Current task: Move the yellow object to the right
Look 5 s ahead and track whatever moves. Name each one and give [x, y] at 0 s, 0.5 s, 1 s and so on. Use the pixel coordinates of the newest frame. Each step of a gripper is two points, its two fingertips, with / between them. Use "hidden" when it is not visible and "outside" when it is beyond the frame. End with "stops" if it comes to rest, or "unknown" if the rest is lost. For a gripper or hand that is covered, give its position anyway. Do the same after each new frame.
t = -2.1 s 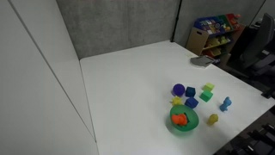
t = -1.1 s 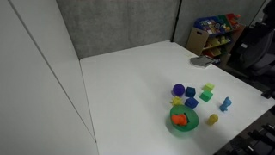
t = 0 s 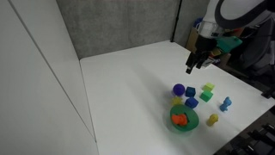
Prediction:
yellow spiky toy: [177, 102] [177, 102] [177, 102] [177, 102] [177, 102] [176, 101] [176, 96] [177, 89] [184, 89] [192, 93] [198, 90]
gripper: [198, 69]/[189, 74] [190, 76]/[180, 81] [188, 88]/[178, 94] [186, 95]/[177, 101] [185, 97]/[177, 102] [180, 98]/[178, 99] [178, 94]/[177, 95] [179, 84]/[177, 85] [188, 85]/[186, 85] [196, 91]/[194, 92] [203, 86]/[201, 86]

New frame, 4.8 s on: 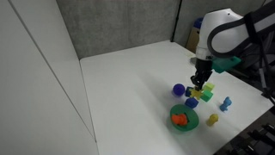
yellow spiky toy: [196, 93] [202, 85] [208, 77] [213, 72] [217, 74] [220, 77] [218, 80] [215, 82] [214, 86] [216, 92] [216, 93]
gripper: [200, 89]/[198, 90] [208, 80]/[206, 80] [211, 71]/[209, 71] [217, 69]/[215, 69] [222, 75]/[220, 75] [224, 76]/[222, 75] [219, 79]/[217, 78] [217, 81]/[215, 80] [217, 80]/[212, 78] [218, 79]/[205, 74] [215, 77]/[201, 75]

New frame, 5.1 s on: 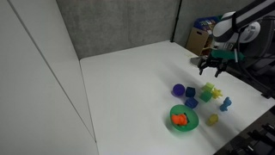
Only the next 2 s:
gripper: [216, 77]/[201, 75] [222, 69]/[208, 70] [227, 52]/[212, 54] [245, 39]/[229, 41] [268, 34]/[252, 36]

